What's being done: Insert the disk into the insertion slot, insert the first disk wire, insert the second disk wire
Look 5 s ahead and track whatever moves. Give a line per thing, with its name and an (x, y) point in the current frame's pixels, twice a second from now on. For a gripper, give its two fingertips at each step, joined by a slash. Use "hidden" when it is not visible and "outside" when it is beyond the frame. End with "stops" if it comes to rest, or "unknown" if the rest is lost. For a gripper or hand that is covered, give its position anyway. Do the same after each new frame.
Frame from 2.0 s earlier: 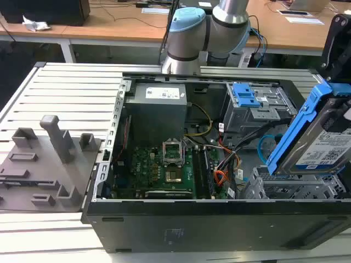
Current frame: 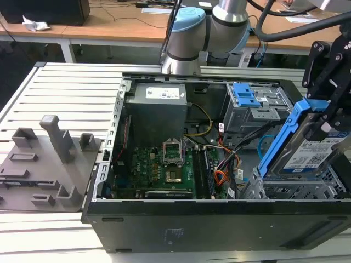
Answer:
hard disk in blue caddy: (309, 140) (306, 145) (303, 150) (301, 154) (299, 158) (295, 165) (290, 173) (285, 181) (282, 186) stops
gripper: (305, 120)/(315, 134) (302, 125)/(311, 139) (298, 132)/(306, 145) (294, 137)/(302, 151) (291, 142)/(298, 156) (291, 142)/(298, 156) (290, 140)/(300, 157) (290, 141)/(299, 157) (294, 149)/(294, 149) (294, 150)/(294, 150) (291, 154)/(291, 154)

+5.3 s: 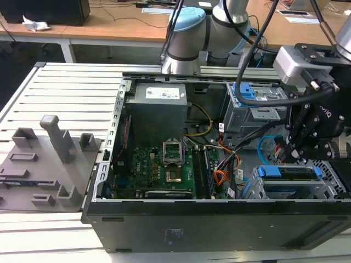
gripper: (288, 157)/(289, 157) (290, 161)/(290, 161) (291, 163)/(291, 163) (291, 163)/(291, 163) (292, 163)/(293, 163) (301, 162)/(301, 163) (309, 162)/(309, 162) (313, 162)/(313, 162) (315, 160)/(315, 160) (317, 158)/(317, 158) (319, 156)/(319, 156)

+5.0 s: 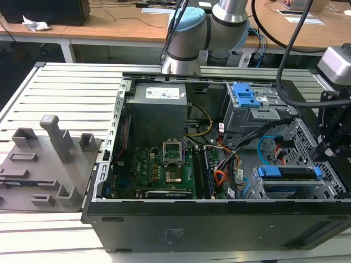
gripper: (319, 156)/(319, 156) (319, 155)/(319, 155) (319, 155)/(319, 156) (316, 149)/(324, 162) (311, 142)/(319, 155) (306, 135)/(313, 146) (303, 131)/(310, 142) (301, 132)/(307, 142) (299, 131)/(305, 142) (293, 134)/(299, 144) (286, 137)/(292, 147)

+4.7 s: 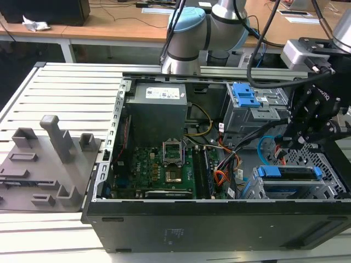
red-orange power wire with black connector: (281, 151) (281, 151) (281, 151) (281, 151) (281, 151) (282, 151) (282, 152) (283, 154) (284, 155) (286, 157) (288, 159)
gripper: (290, 135)/(296, 145) (286, 138)/(291, 148) (286, 138)/(291, 148) (288, 142)/(289, 145) (289, 142)/(290, 145) (290, 143)/(291, 146) (291, 145)/(292, 148) (292, 148)/(293, 150) (294, 151)/(295, 154) (295, 153)/(296, 156) (296, 156)/(298, 159)

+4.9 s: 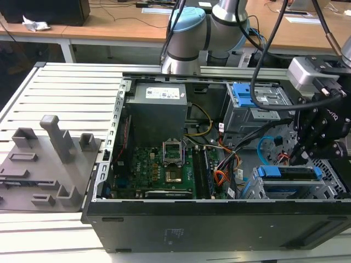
gripper: (296, 156)/(298, 159) (298, 159)/(299, 162) (302, 159)/(304, 162) (302, 160)/(304, 163) (302, 161)/(304, 164) (302, 162)/(304, 165) (302, 163)/(304, 166) (302, 164)/(304, 167) (302, 164)/(303, 168) (303, 160)/(307, 167) (309, 153)/(313, 159)

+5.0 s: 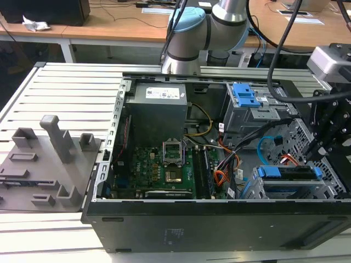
gripper: (309, 153)/(313, 159) (314, 153)/(314, 153) (306, 153)/(306, 153) (293, 153)/(293, 154) (289, 154)/(289, 154) (288, 154)/(288, 154) (288, 154)/(288, 154) (285, 149)/(290, 158) (280, 139)/(284, 148) stops

